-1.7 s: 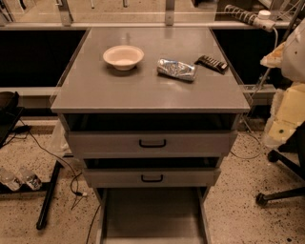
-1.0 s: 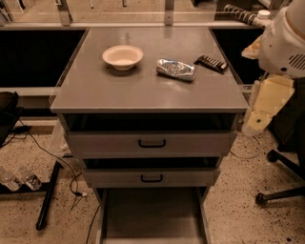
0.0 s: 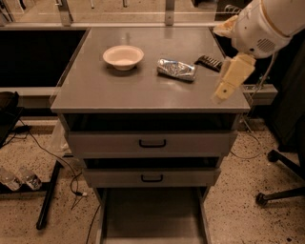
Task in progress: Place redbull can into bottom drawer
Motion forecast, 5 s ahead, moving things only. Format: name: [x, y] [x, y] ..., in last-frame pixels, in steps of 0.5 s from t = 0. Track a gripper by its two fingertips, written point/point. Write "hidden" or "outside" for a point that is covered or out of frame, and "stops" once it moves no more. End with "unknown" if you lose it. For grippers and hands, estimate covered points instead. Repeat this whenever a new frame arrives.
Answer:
robot gripper with yellow fingers: [216, 100]/[213, 30] [210, 93]/[210, 28] [204, 87]/[207, 28] [197, 81]/[204, 29] [190, 76]/[202, 29] [188, 76]/[199, 35] [183, 80]/[195, 43] [179, 84]/[191, 51] [178, 83]/[187, 56] [178, 79]/[183, 62] [180, 78]/[183, 64]

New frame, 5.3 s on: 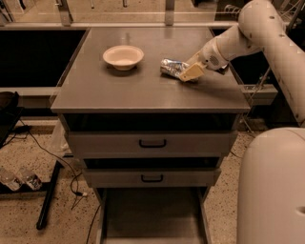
silver and blue Red Bull can: [180, 70] [183, 71] [196, 71] [205, 83] [207, 106] [200, 135] [195, 151] [186, 164] [180, 183] [177, 195] [178, 199]
robot gripper with yellow fingers: [182, 78]/[185, 64] [185, 79]/[189, 65] [198, 81]/[203, 65] [207, 93]/[212, 75] [209, 117]/[215, 99] [201, 145]/[208, 127] [196, 161]/[203, 144] [187, 173]/[193, 157] [181, 192]/[186, 176] [179, 204]/[184, 188] [179, 208]/[185, 192]

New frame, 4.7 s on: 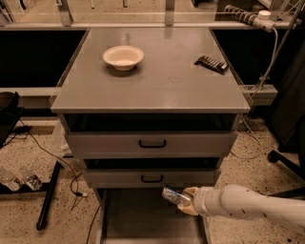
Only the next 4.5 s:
silver and blue Red Bull can: [177, 198] [179, 200] [177, 205] [174, 212] [172, 220] [168, 225] [167, 225] [167, 225] [169, 226] [171, 226]
robot gripper with yellow fingers: [179, 207]/[184, 191] [180, 209]/[185, 193] [178, 213]/[183, 198] [175, 220]/[180, 206] [172, 228]/[178, 214] [169, 232]/[174, 219] [168, 233]/[173, 219] [168, 233]/[173, 219] [169, 238]/[177, 215] [170, 242]/[181, 210]

